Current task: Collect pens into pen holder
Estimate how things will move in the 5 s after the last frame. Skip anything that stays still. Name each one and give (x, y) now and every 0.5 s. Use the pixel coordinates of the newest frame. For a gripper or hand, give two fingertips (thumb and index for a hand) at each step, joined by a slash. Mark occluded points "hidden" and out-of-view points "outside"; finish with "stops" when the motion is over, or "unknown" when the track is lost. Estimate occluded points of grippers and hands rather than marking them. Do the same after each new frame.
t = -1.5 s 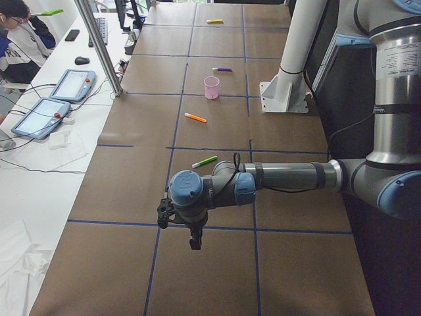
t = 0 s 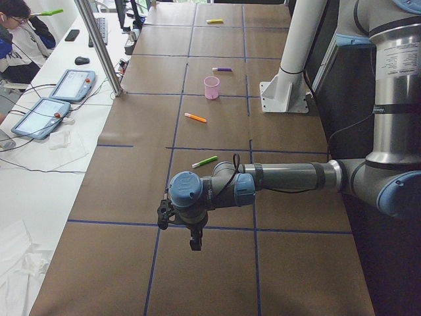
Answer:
robot's left gripper: (199, 244)/(201, 218) (199, 244)/(201, 218) (192, 236)/(194, 211) (186, 210)/(187, 189) (190, 182)/(188, 163) (193, 168)/(191, 152) (197, 164)/(194, 149) (199, 166)/(197, 153) (200, 170)/(197, 158) (199, 171)/(197, 160) (199, 170)/(197, 162)

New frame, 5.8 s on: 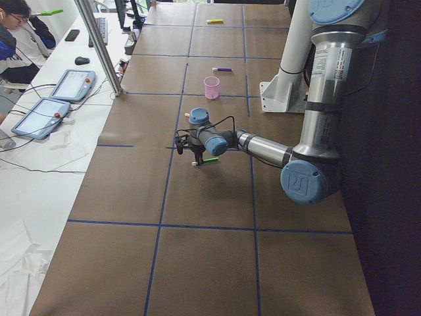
green pen: (205, 161) (200, 138) (197, 115) (198, 94) (200, 73) (203, 65) (206, 65) (206, 68) (205, 72) (205, 76) (210, 83)
robot's left gripper: (199, 165)/(198, 163) (199, 153)/(198, 151) (185, 112)/(186, 110) (183, 79)/(185, 76) (192, 59)/(194, 57) (202, 54)/(204, 52) (201, 60)/(202, 58) (198, 65)/(199, 63) (197, 70)/(198, 68) (198, 72)/(203, 65) (199, 72)/(207, 60)
robot's right gripper: outside outside outside outside outside outside (207, 4)/outside stops

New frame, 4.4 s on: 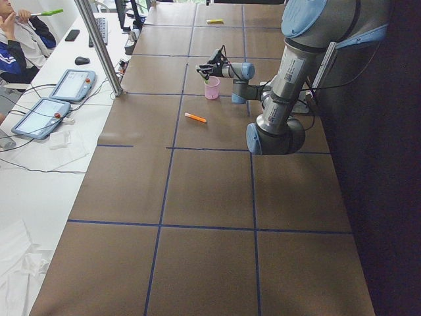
green pen: (204, 75) (209, 82) (212, 87) stops
hand on the right: (20, 16)/(18, 11) (20, 16)/(18, 11) (20, 16)/(19, 11) (21, 16)/(19, 11) (40, 29)/(40, 26) (70, 50)/(74, 49) (83, 59)/(89, 59) stops
hand on the left: (2, 19)/(14, 13) (5, 18)/(16, 15) (7, 18)/(17, 16) (8, 18)/(17, 17) (11, 19)/(16, 16) (16, 20)/(16, 14) stops
robot's left gripper: (198, 71)/(201, 66) (199, 73)/(206, 62) (196, 58)/(205, 46) (183, 65)/(190, 52) (185, 85)/(191, 72) (190, 96)/(197, 84) stops
robot's right gripper: (207, 5)/(207, 1) (207, 5)/(207, 1) (208, 6)/(208, 2) (209, 10)/(209, 5) (211, 16)/(210, 11) (212, 19)/(210, 14) (211, 21)/(210, 15) (211, 22)/(210, 17) (212, 22)/(210, 18) stops

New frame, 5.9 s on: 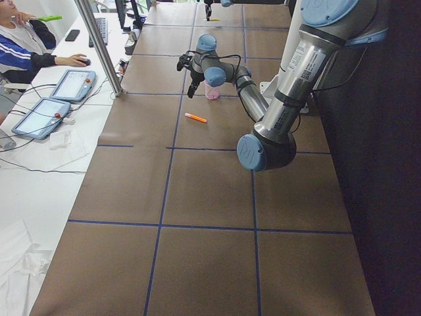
yellow pen: (212, 20) (202, 16) (195, 16) (191, 21) (195, 36) (198, 48) (202, 60) (206, 71) (209, 80) (212, 87) (212, 87)
robot's left gripper: (191, 98)/(197, 86) (194, 107)/(200, 95) (193, 114)/(201, 104) (190, 117)/(198, 107) (188, 119)/(194, 109) stops
robot's right gripper: (207, 21)/(207, 20) (198, 16)/(198, 16) (188, 12)/(187, 11) (185, 18)/(184, 17) (188, 31)/(187, 31) (193, 46)/(192, 46) (203, 62)/(202, 61) (201, 68)/(200, 67) (201, 72)/(200, 71) (207, 76)/(204, 73) (210, 71)/(202, 65)

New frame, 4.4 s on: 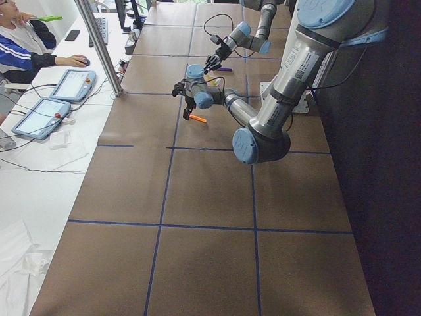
orange pen: (195, 118) (195, 118) (195, 118) (195, 118) (195, 118) (195, 118) (195, 115) (193, 104) (191, 92) hidden hidden
robot's left gripper: (187, 120)/(194, 109) (188, 120)/(194, 109) (188, 120)/(194, 109) (187, 119)/(194, 109) (189, 119)/(195, 110) (190, 119)/(195, 112) (191, 118)/(193, 115) (191, 114)/(192, 112) (187, 90)/(189, 88) (186, 68)/(188, 66) (192, 59)/(194, 57)
robot's right gripper: (206, 75)/(204, 73) (210, 73)/(203, 67) (203, 62)/(197, 57) (197, 54)/(192, 49) (196, 52)/(191, 47) (195, 51)/(190, 46) (195, 50)/(190, 45) (195, 50)/(190, 45) (196, 46)/(192, 42) (198, 45)/(196, 39) (200, 44)/(199, 38)

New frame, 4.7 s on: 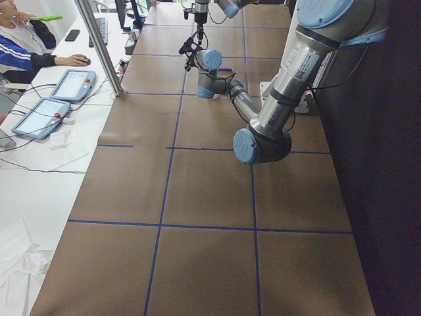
orange pen: hidden hidden hidden (204, 73) (206, 76) (209, 82) (212, 88) stops
robot's left gripper: (187, 61)/(189, 59) (193, 60)/(195, 58) (196, 63)/(198, 61) (201, 68)/(203, 66) (203, 72)/(204, 70) (204, 72)/(206, 70) (202, 72)/(212, 60) (198, 60)/(208, 48) (190, 65)/(200, 53) (185, 78)/(194, 64) (183, 82)/(191, 68)
robot's right gripper: (199, 44)/(198, 38) (200, 43)/(200, 37) (200, 43)/(200, 37) (200, 43)/(200, 37) (200, 43)/(200, 37) (200, 43)/(200, 37) (200, 43)/(200, 37) (202, 47)/(202, 41) (207, 58)/(208, 51) (210, 68)/(211, 60) (212, 71)/(212, 63)

